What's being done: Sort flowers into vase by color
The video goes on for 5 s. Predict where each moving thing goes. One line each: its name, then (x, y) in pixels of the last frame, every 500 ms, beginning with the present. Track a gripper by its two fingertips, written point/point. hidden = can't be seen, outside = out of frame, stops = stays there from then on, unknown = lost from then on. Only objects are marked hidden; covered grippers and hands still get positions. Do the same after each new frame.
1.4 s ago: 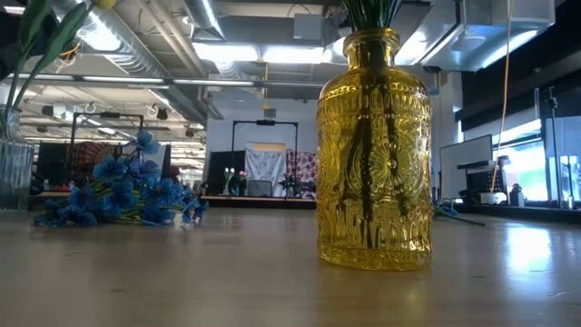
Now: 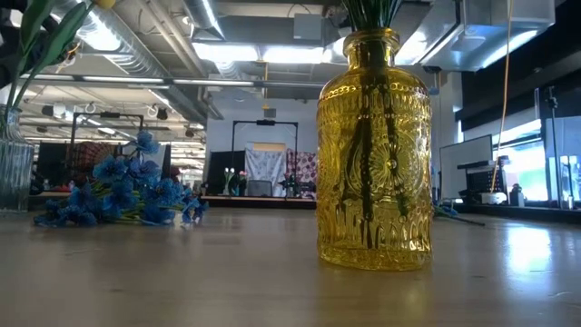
left gripper: outside outside outside outside outside outside outside outside (193, 34)/(225, 45) (169, 97)/(201, 101) (135, 155)/(163, 156)

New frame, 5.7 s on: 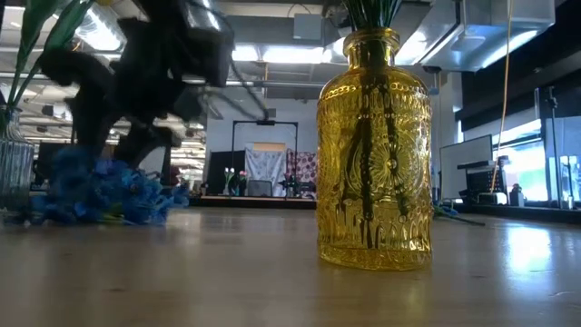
bunch of blue flowers: (102, 193) (105, 190) (131, 191) (223, 120) hidden hidden hidden hidden hidden hidden hidden
left gripper: (85, 182)/(113, 183) (78, 193)/(111, 189) (102, 206)/(120, 204) (206, 130)/(215, 128) outside outside outside outside outside outside outside

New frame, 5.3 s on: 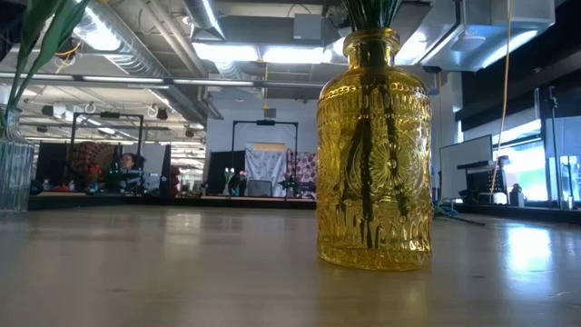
clear ribbed glass vase: (9, 167) (10, 167) (14, 167) (37, 169) (42, 169) stops
yellow tulip with green leaves: (45, 49) (45, 49) (49, 50) (78, 55) stops
leafy green tulip stem: hidden hidden (4, 74) (14, 65) (32, 58) (29, 61) stops

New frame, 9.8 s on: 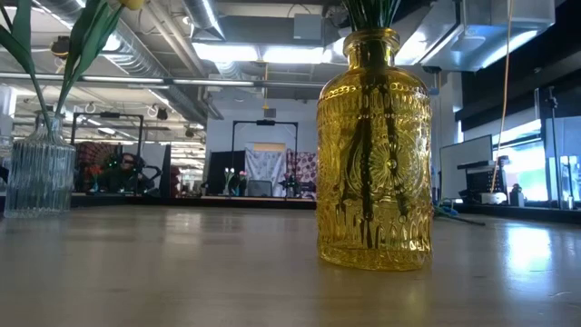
blue flower sprig with dark stem: (434, 210) (434, 210) (434, 210) (434, 210) (434, 210) (434, 210) (430, 209) (424, 195) (413, 127) (401, 59) (392, 5)
right gripper: outside outside outside outside outside (404, 178)/(439, 181) (405, 193)/(428, 195) (407, 209)/(416, 210) outside outside outside

